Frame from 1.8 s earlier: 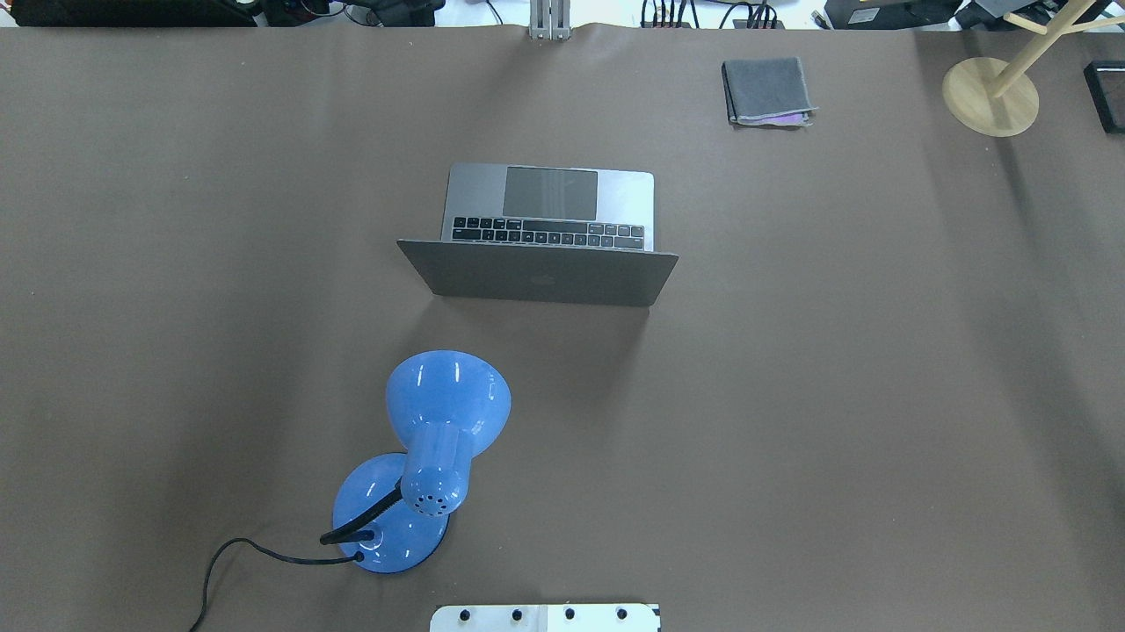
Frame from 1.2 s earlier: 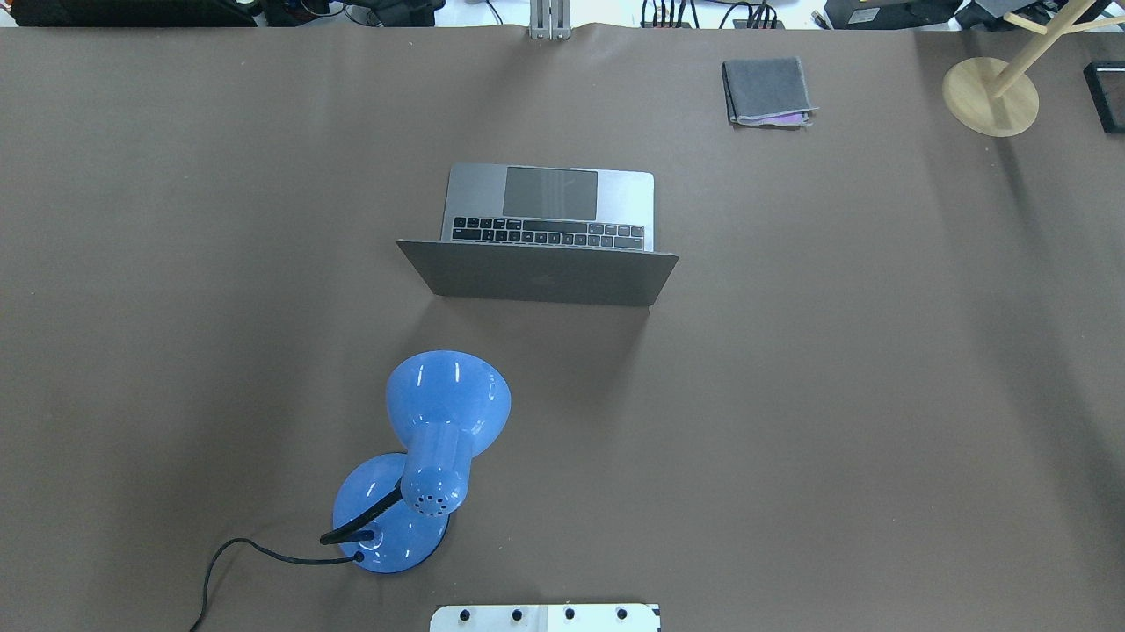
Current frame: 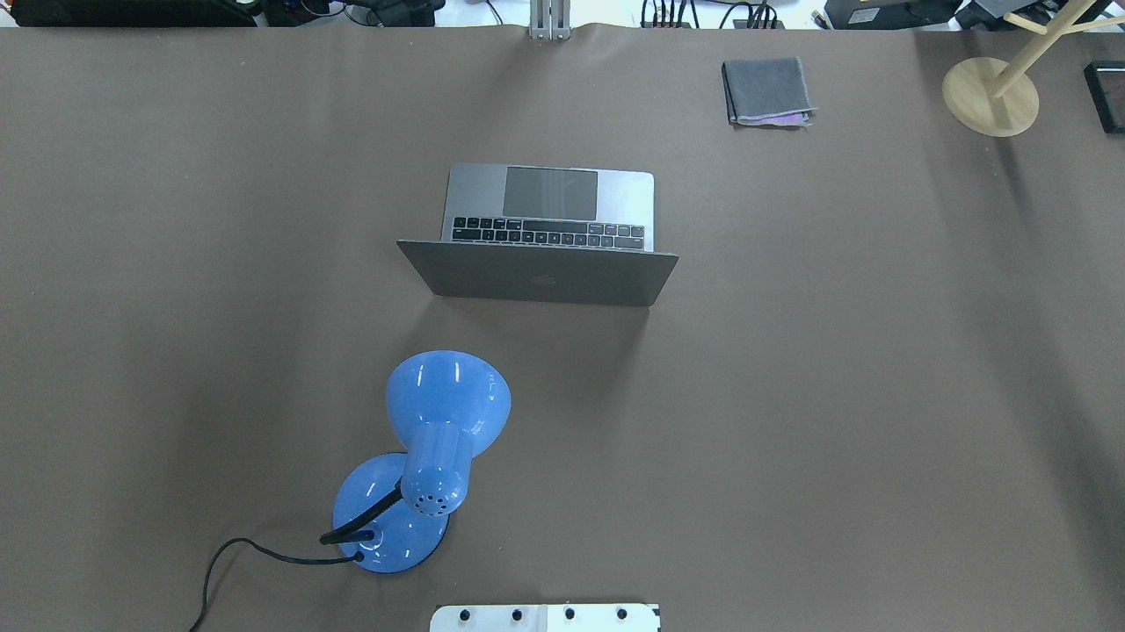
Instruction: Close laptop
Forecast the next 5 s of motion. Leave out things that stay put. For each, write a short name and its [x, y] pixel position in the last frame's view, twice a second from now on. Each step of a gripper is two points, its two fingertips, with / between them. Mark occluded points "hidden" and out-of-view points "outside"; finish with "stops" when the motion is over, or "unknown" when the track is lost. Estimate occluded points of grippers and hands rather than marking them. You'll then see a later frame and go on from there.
robot's left gripper: outside outside outside/[29, 178] [145, 228]/[158, 225] [251, 259]/[251, 259] [323, 269]/[323, 269] [386, 294]/[386, 294] [416, 296]/[416, 296] [424, 289]/[424, 289] [429, 275]/[429, 275] [439, 242]/[439, 242]
robot's right gripper: outside outside [1091, 255]/outside [1029, 277]/[1029, 277] [952, 290]/[952, 290] [803, 304]/[803, 304] [685, 321]/[685, 321] [638, 307]/[638, 307] [643, 262]/[643, 262] [653, 236]/[653, 236] [661, 224]/[661, 224]

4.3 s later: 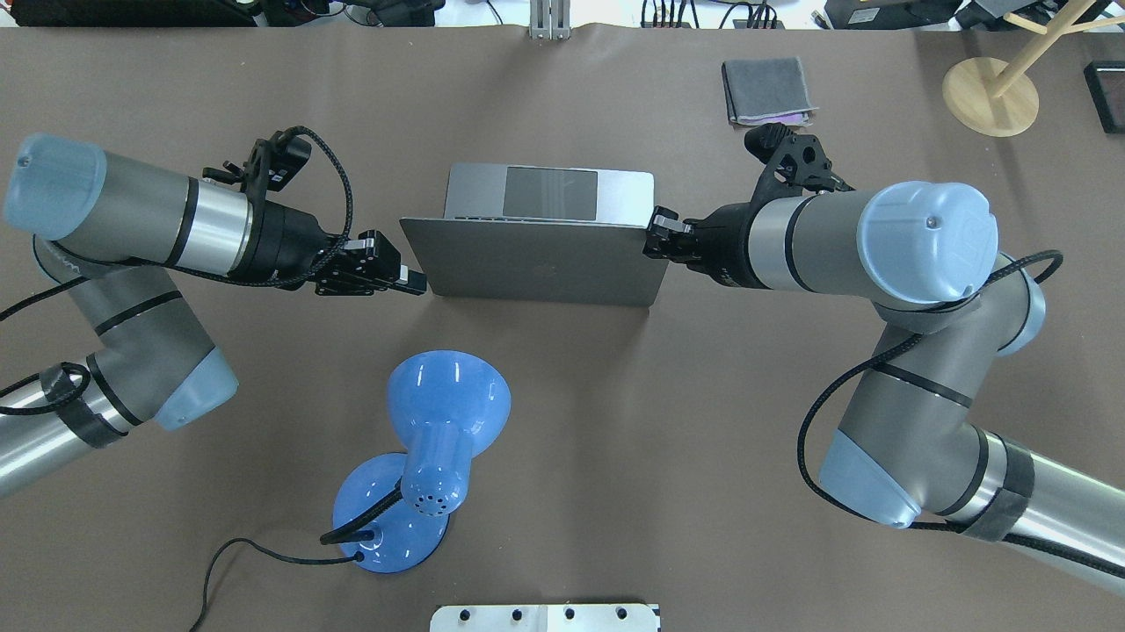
robot's left gripper: [426, 285]/[426, 285] [435, 256]/[435, 256] [444, 226]/[444, 226] [451, 196]/[451, 196] [458, 168]/[458, 168] [450, 161]/[450, 161] [445, 166]/[445, 166] [411, 133]/[411, 133] [205, 113]/[209, 112] outside outside
robot's right gripper: [649, 247]/[649, 247] [659, 229]/[659, 229] [658, 214]/[658, 214] [662, 193]/[662, 193] [657, 181]/[657, 181] [657, 184]/[657, 184] [656, 184]/[656, 184] [704, 146]/[704, 146] [884, 141]/[902, 144] outside outside

